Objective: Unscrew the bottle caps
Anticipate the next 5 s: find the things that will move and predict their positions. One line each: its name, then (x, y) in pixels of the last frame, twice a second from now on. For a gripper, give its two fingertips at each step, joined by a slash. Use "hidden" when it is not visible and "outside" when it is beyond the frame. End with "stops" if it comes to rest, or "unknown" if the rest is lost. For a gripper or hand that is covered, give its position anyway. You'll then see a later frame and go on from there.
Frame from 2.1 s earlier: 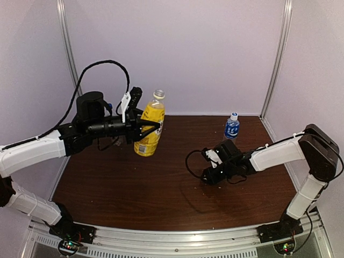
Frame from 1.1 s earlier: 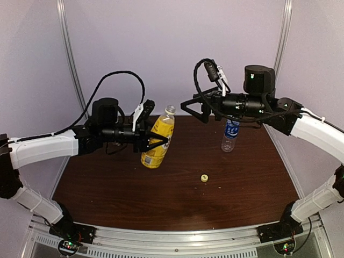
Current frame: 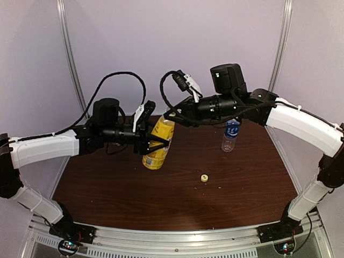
yellow-labelled bottle: (160, 140) (170, 137) (180, 142) stops
clear bottle with wide blue label: (231, 133) (231, 133) (231, 133) (231, 133) (231, 133) (231, 133) (231, 133) (231, 133) (230, 133) (225, 132) (211, 130)
white bottle cap: hidden (234, 116) hidden hidden hidden hidden (234, 116) hidden hidden hidden (226, 108)
robot's left gripper: (166, 133)/(168, 144) (160, 122)/(167, 135) (151, 119)/(159, 125) (147, 116)/(157, 122) (143, 116)/(155, 121) (137, 112)/(151, 117) (136, 113)/(149, 116) (136, 113)/(149, 117) (137, 114)/(150, 117) (138, 115)/(151, 117) (147, 113)/(156, 119)
robot's right gripper: (165, 116)/(169, 113) (178, 114)/(183, 112) (180, 124)/(186, 121) (179, 127)/(185, 124) (178, 128)/(187, 124) (176, 129)/(192, 122) (213, 104)/(233, 102) (221, 118)/(238, 116) (228, 119)/(237, 117) (230, 113)/(235, 113) (218, 110)/(224, 108)

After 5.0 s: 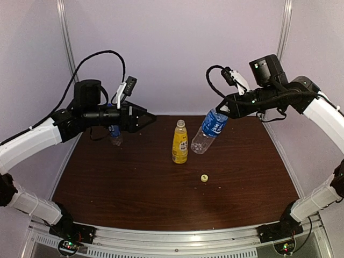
clear bottle with wide blue label: (210, 130) (196, 145) (183, 153) (174, 155) (173, 154) (171, 153) (170, 154) (171, 153) (169, 154) (167, 160) (165, 163)
white bottle cap: (226, 108) (216, 118) (203, 124) (194, 125) (192, 124) (188, 124) (181, 122) (181, 120) (179, 121) (176, 127) (173, 129)
robot's left gripper: (147, 112)/(156, 119) (161, 136)/(169, 155) (165, 144)/(175, 165) (170, 142)/(182, 161) (174, 146)/(183, 160) (172, 147)/(180, 159) (173, 148)/(180, 158) (174, 148)/(181, 158) (173, 149)/(179, 158) (172, 156)/(176, 166) (174, 164)/(173, 177)
robot's right gripper: (218, 110)/(223, 108) (208, 123)/(212, 121) (193, 129)/(197, 127) (185, 130)/(188, 128) (183, 130)/(186, 128) (178, 127)/(186, 123) (177, 118)/(185, 114) (173, 120)/(178, 118) (172, 120)/(176, 118) (170, 128)/(171, 124) (171, 135)/(169, 128)

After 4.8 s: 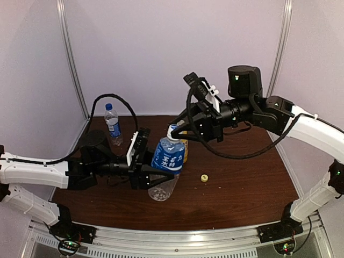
clear bottle with wide blue label: (166, 166) (162, 156) (162, 153) (161, 151) (161, 149) (160, 153) (164, 162) (165, 159) (162, 154) stops
white bottle cap: (174, 132) (170, 123) (171, 121) (170, 120) (169, 118) (169, 121) (172, 129) (174, 128) (172, 124) (169, 122) (169, 122)
robot's left gripper: (175, 164)/(174, 176) (168, 152)/(172, 163) (165, 148)/(172, 157) (163, 145)/(171, 154) (163, 145)/(170, 154) (162, 148)/(169, 157) (172, 163)/(173, 175) (171, 156)/(174, 167) (164, 150)/(171, 159) stops
robot's right gripper: (172, 135)/(169, 128) (169, 120)/(175, 110) (165, 111)/(177, 108) (162, 116)/(172, 113) (162, 118)/(168, 116) (163, 121)/(166, 118) (171, 134)/(169, 128) (170, 117)/(175, 108) (163, 120)/(175, 116) (163, 122)/(170, 119) (164, 123)/(168, 120)

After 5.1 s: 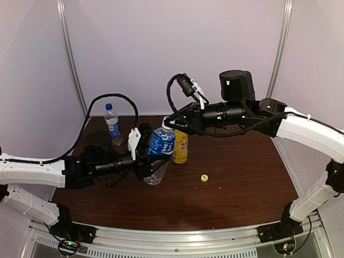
clear bottle with wide blue label: (160, 153) (166, 167) (164, 161) (161, 155) (159, 153) (158, 152) (160, 159) (161, 162) (159, 156) stops
white bottle cap: (169, 123) (176, 136) (173, 130) (169, 126) (168, 124) (167, 123) (169, 129) (170, 131) (169, 127) stops
robot's left gripper: (164, 151)/(169, 159) (173, 168)/(173, 177) (169, 159)/(172, 167) (163, 153)/(168, 160) (161, 151)/(167, 157) (160, 149)/(165, 155) (164, 155)/(168, 162) (169, 165)/(169, 173) (164, 155)/(168, 162) (160, 151)/(165, 157) (159, 150)/(164, 156)
robot's right gripper: (165, 123)/(168, 120) (176, 138)/(173, 133) (176, 129)/(178, 117) (163, 112)/(178, 109) (160, 122)/(170, 119) (160, 122)/(165, 121) (164, 128)/(165, 123) (172, 136)/(167, 126) (167, 111)/(178, 105) (156, 122)/(172, 117) (158, 123)/(167, 120)

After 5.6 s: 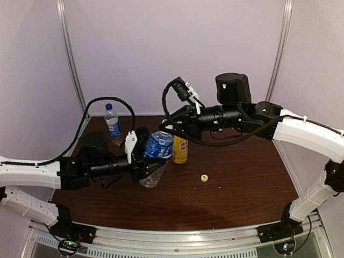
clear bottle with wide blue label: (157, 156) (160, 165) (157, 156) (153, 152) (151, 153) (151, 156) (151, 158) (151, 160) (151, 160) (148, 157) (147, 160)
white bottle cap: (168, 126) (170, 134) (202, 184) (230, 192) (234, 192) (234, 192) (234, 192) (233, 192) (222, 186) (211, 180) (211, 180)
robot's left gripper: (162, 155)/(166, 162) (166, 165)/(168, 173) (162, 154)/(165, 160) (156, 150)/(161, 155) (153, 149)/(158, 155) (154, 154)/(158, 159) (154, 157)/(158, 163) (154, 157)/(158, 163) (153, 158)/(158, 163) (151, 154)/(155, 160) (150, 157)/(155, 163)
robot's right gripper: (160, 128)/(163, 124) (167, 138)/(165, 130) (171, 116)/(178, 108) (168, 112)/(184, 109) (200, 145)/(218, 140) (225, 186)/(245, 181) (225, 191)/(239, 189) (226, 192)/(236, 191) (219, 185)/(224, 184) (207, 178)/(214, 177) (204, 167)/(219, 163)

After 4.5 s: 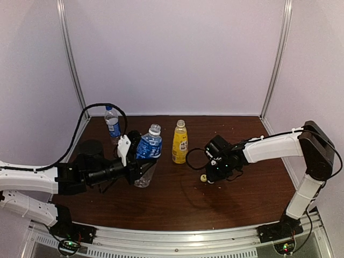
clear bottle with wide blue label: (148, 157) (147, 160) (152, 167) (153, 169) (152, 168) (153, 163) (156, 152) (160, 152) stops
robot's left gripper: (151, 154)/(155, 160) (150, 157)/(155, 163) (157, 164)/(160, 172) (158, 166)/(161, 174) (156, 165)/(160, 173) (144, 153)/(156, 169) (119, 146)/(138, 158) (113, 147)/(133, 158) (111, 146)/(131, 157) (104, 138)/(125, 149) (95, 118)/(118, 125)
robot's right gripper: (207, 178)/(214, 177) (204, 167)/(219, 163) (177, 133)/(191, 127) (155, 145)/(165, 137) (153, 148)/(159, 142) (154, 138)/(159, 134) (157, 132)/(162, 128) (155, 137)/(161, 134) (152, 141)/(165, 132) (149, 132)/(168, 120) (166, 131)/(186, 118)

